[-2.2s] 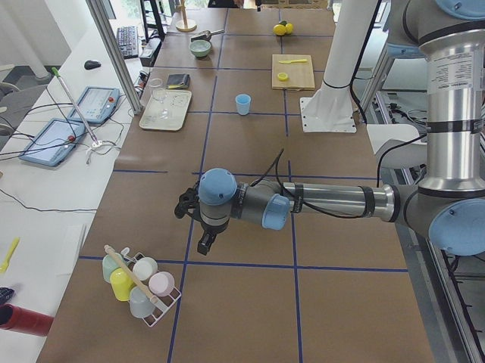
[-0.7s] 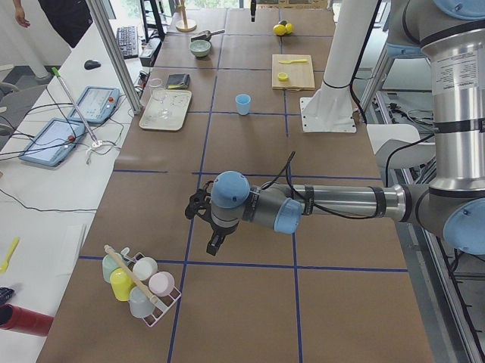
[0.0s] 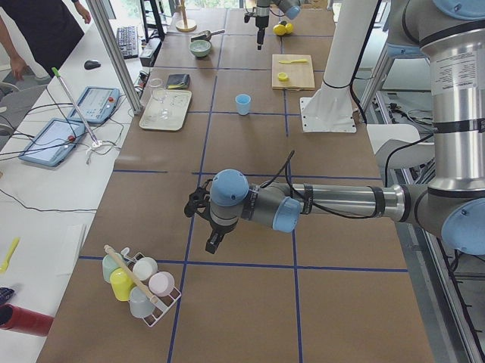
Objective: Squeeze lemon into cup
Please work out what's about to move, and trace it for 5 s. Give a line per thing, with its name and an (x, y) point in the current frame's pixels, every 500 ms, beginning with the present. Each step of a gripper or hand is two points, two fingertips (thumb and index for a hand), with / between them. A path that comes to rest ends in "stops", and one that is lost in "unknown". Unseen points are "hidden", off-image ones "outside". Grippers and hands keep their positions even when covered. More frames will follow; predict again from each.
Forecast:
hand on the left: (27, 71)/(22, 79) outside outside outside (22, 92)/(20, 100) outside outside outside outside outside outside
hand on the right: (84, 19)/(88, 23) (65, 21)/(70, 25) (56, 28)/(61, 32) (52, 40)/(58, 41) (49, 51)/(54, 51) (50, 59)/(56, 59) (56, 65)/(60, 66) outside outside outside outside
robot's right gripper: (259, 52)/(261, 47) (272, 69)/(273, 63) (277, 78)/(279, 70) (280, 81)/(282, 72) (281, 82)/(282, 73) (281, 82)/(282, 76) (281, 81)/(282, 75) (281, 79)/(282, 75) (282, 79)/(282, 75) (282, 77)/(282, 73) (282, 74)/(282, 70)

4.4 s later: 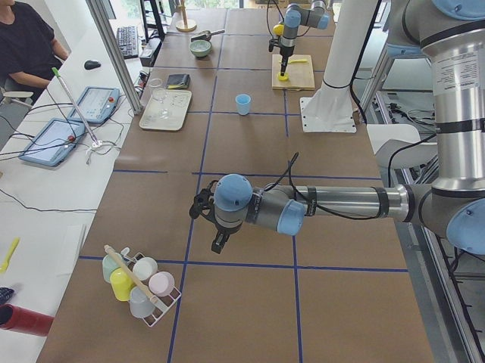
yellow lemon slice: (283, 76) (282, 74) (282, 73) (280, 73) (270, 73) (261, 80) (251, 89) (245, 95) hidden hidden hidden
robot's left gripper: (220, 246)/(232, 222) (220, 246)/(233, 222) (220, 246)/(233, 222) (220, 247)/(233, 223) (221, 247)/(233, 223) (223, 249)/(236, 225) (224, 248)/(236, 224) (224, 247)/(237, 223) (224, 246)/(237, 223) (224, 247)/(236, 222) (221, 228)/(227, 204)
robot's right gripper: (282, 78)/(282, 74) (282, 75)/(282, 71) (281, 71)/(282, 68) (279, 71)/(280, 67) (272, 73)/(273, 69) (256, 79)/(258, 76) (246, 92)/(248, 88) (242, 96)/(245, 93) (241, 97)/(245, 92) (240, 95)/(245, 89) (244, 69)/(249, 63)

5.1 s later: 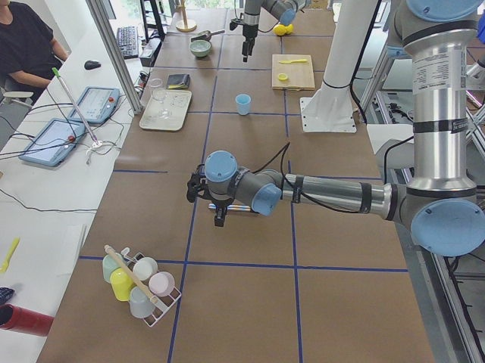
steel muddler with black tip: (234, 208) (234, 208) (234, 208) (234, 208) (234, 204) (233, 176) (233, 145) (235, 113) (237, 80) (237, 78) (237, 83)
robot's left gripper: (221, 222)/(226, 199) (219, 212)/(222, 192) (219, 213)/(222, 195) (220, 215)/(223, 200) (221, 210)/(222, 205) (218, 176)/(220, 170) (232, 112)/(235, 107) (233, 71)/(237, 68) (229, 62)/(233, 59) (227, 70)/(230, 67) (230, 78)/(234, 75)
robot's right gripper: (245, 64)/(249, 58) (245, 47)/(246, 40) (246, 42)/(247, 34) stops

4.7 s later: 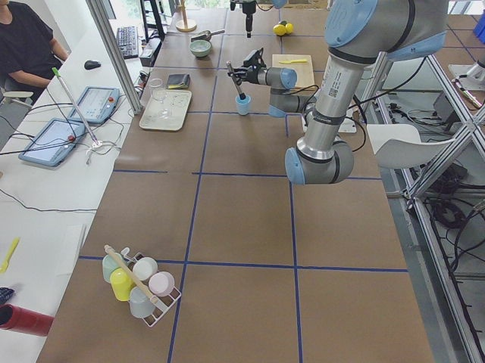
steel muddler with black tip: (236, 82) (238, 84) (239, 87) (240, 81) (240, 67) (236, 75) (231, 100) (230, 129) (233, 158) (239, 179) (244, 199)
robot's left gripper: (228, 74)/(231, 70) (232, 80)/(235, 77) (234, 84)/(237, 81) (234, 75)/(238, 72) (234, 55)/(238, 52) (229, 61)/(233, 58) (216, 88)/(219, 84) (219, 129)/(220, 124) (222, 173)/(223, 168) (232, 198)/(234, 193) (232, 204)/(233, 199)

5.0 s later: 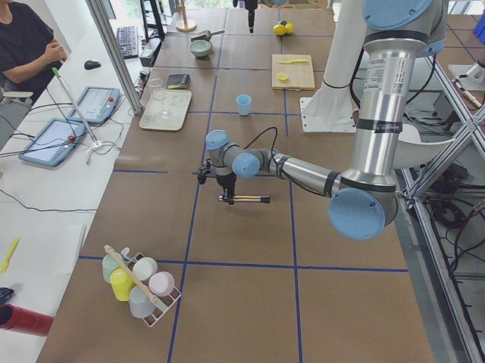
steel muddler with black tip: (245, 199) (241, 199) (237, 198) (233, 199) (233, 201) (233, 202) (233, 202) (233, 202) (233, 202) hidden hidden
hand on the left: (59, 45)/(66, 52) (71, 50)/(78, 57) (83, 56)/(91, 61) (92, 60)/(100, 64) (92, 59)/(100, 64) (88, 57)/(96, 60) (77, 53)/(84, 50) outside outside outside outside
robot's left gripper: (232, 204)/(233, 199) (226, 202)/(227, 197) (222, 203)/(223, 198) (221, 204)/(222, 199) (221, 205)/(222, 200) (220, 206)/(222, 197) (199, 192)/(203, 178) (182, 206)/(193, 185) (202, 239)/(211, 215) (215, 248)/(220, 223) (210, 244)/(216, 218)
robot's right gripper: (252, 35)/(252, 28) (252, 35)/(252, 28) (252, 35)/(252, 28) (252, 35)/(252, 28) (252, 35)/(252, 28) (252, 34)/(253, 28) (250, 29)/(251, 22) (249, 15)/(249, 9) (250, 8)/(249, 2) stops

